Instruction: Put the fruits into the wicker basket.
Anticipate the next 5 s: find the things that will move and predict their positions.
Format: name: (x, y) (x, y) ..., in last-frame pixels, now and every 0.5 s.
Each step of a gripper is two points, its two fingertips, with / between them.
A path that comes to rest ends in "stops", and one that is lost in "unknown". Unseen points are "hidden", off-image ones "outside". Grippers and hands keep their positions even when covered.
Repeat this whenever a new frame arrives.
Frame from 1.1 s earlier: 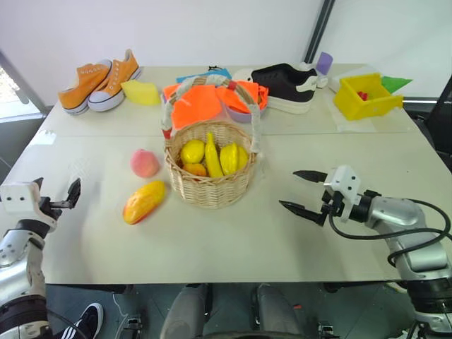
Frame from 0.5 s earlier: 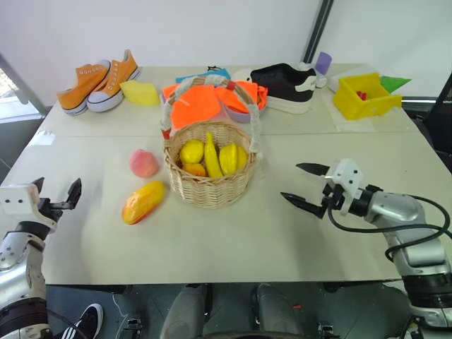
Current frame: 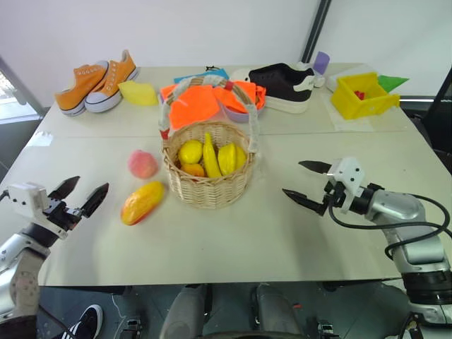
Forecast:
yellow-orange mango: (144, 202) (144, 202) (145, 202) (157, 181) (180, 140) (200, 147) (208, 150) stops
pink peach: (145, 163) (145, 163) (145, 163) (145, 163) hidden (145, 163) (145, 163) (145, 163) (140, 163) (132, 164) (148, 156)
left gripper: (80, 176)/(109, 183) (125, 186)/(146, 199) (139, 190)/(159, 203) (150, 172)/(173, 185) (166, 133)/(194, 146) (164, 139)/(188, 157) (132, 144)/(156, 156) (115, 143)/(142, 149) (117, 145)/(144, 152) (120, 151)/(147, 161) (141, 140)/(168, 154)
right gripper: (298, 162)/(282, 189) (297, 183)/(283, 214) (294, 190)/(282, 226) (288, 182)/(277, 219) (285, 176)/(272, 211) (285, 174)/(272, 209) (283, 173)/(270, 208) (278, 174)/(266, 208) (278, 171)/(264, 205) (278, 168)/(264, 202) (277, 167)/(263, 200)

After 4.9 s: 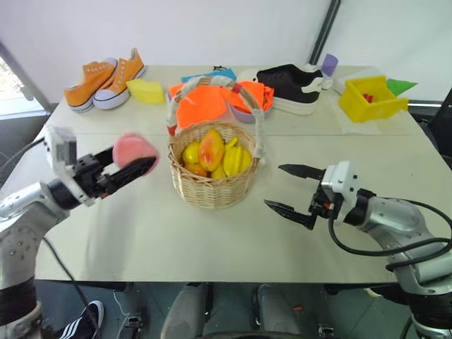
yellow-orange mango: (208, 150) (208, 150) (206, 150) (203, 149) (254, 138) (306, 126) (356, 136) (360, 137) (349, 130) (349, 130) (363, 141)
pink peach: (135, 154) (200, 163) (216, 167) (218, 169) (271, 159) (323, 148) (371, 162) (365, 162) (345, 151) (350, 153) (368, 164)
wicker basket with handle: (211, 148) (211, 148) (210, 149) (207, 150) (263, 138) (319, 126) (368, 139) (372, 138) (360, 132) (373, 137) (379, 142)
left gripper: (129, 143)/(157, 157) (190, 128)/(215, 143) (164, 144)/(187, 159) (105, 172)/(128, 188) (144, 163)/(163, 185) (182, 155)/(198, 182) (201, 153)/(213, 179) (185, 147)/(201, 168) (157, 145)/(179, 159) (145, 145)/(169, 158) (148, 145)/(172, 159)
right gripper: (278, 167)/(263, 200) (277, 168)/(262, 199) (271, 148)/(249, 174) (258, 119)/(230, 138) (314, 117)/(295, 126) (370, 116)/(359, 114) (421, 132)/(411, 132) (410, 133)/(394, 127) (408, 124)/(369, 122) (408, 138)/(390, 131) (421, 160)/(401, 155)

